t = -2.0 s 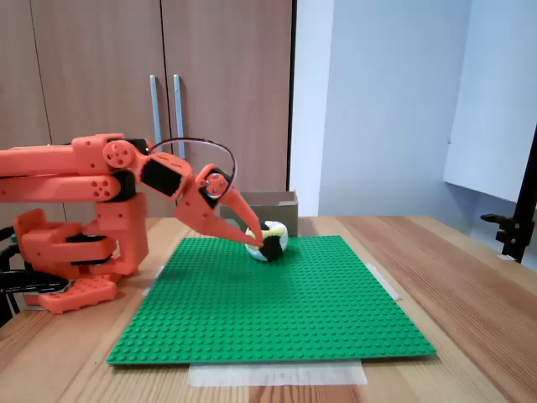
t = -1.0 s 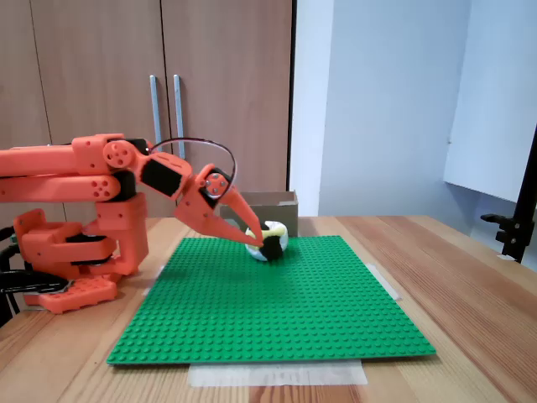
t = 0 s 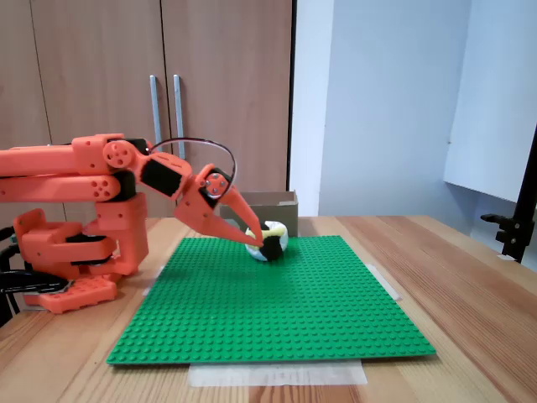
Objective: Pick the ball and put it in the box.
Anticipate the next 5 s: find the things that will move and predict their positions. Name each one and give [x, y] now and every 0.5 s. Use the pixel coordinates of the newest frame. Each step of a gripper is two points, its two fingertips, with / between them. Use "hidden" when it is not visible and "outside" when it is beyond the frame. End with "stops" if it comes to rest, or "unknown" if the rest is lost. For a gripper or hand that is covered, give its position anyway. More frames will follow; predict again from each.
gripper: [258, 261]/[258, 261] [258, 261]/[258, 261] [258, 261]/[258, 261] [259, 260]/[259, 260] [262, 254]/[262, 254] [277, 226]/[277, 226] [291, 210]/[291, 210] [281, 201]/[281, 201] [269, 210]/[272, 209] [267, 215]/[278, 212] [254, 226]/[291, 220]

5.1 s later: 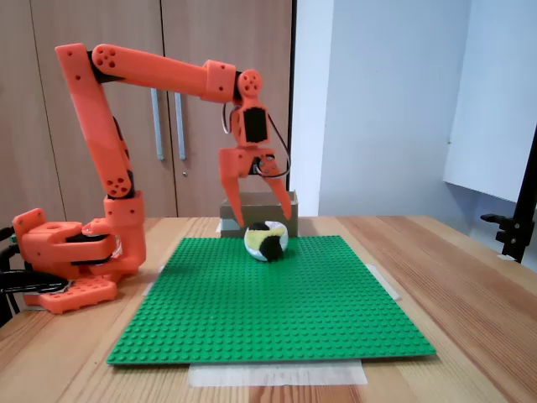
black, yellow and white soft ball: [266, 241] [266, 241] [266, 241] [267, 241] [269, 241] [269, 240] [274, 223] [280, 188] [267, 165] [253, 169] [257, 181]
gripper: [252, 227]/[292, 222] [254, 232]/[300, 224] [254, 236]/[298, 228] [256, 242]/[296, 234] [264, 241]/[294, 233] [270, 240]/[274, 238] [277, 224]/[281, 222] [291, 175]/[294, 173] [266, 162]/[268, 160] [254, 162]/[256, 161] [256, 180]/[258, 179]

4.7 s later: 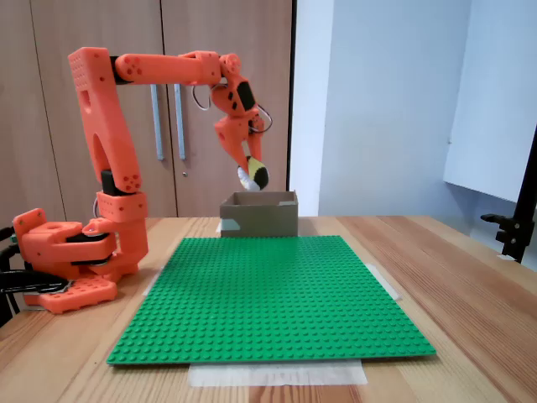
black, yellow and white soft ball: [253, 175] [259, 185] [263, 195] [262, 206] [260, 213] stops
gripper: [255, 171]/[257, 169] [261, 181]/[263, 180] [269, 189]/[271, 188] [262, 202]/[266, 199] [258, 198]/[267, 193] [267, 177]/[272, 173] [268, 158]/[268, 158] [280, 155]/[280, 155] [285, 166]/[285, 166] [290, 176]/[290, 176] [285, 179]/[285, 179]

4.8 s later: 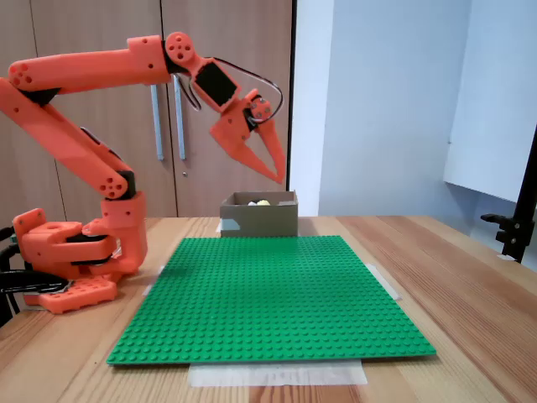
gripper: [289, 176]/[289, 176] [275, 190]/[275, 190] [264, 213]/[264, 213] [254, 249]/[254, 249] [253, 267]/[253, 267] [253, 270]/[253, 270] [253, 269]/[253, 269] [260, 263]/[260, 263] stops

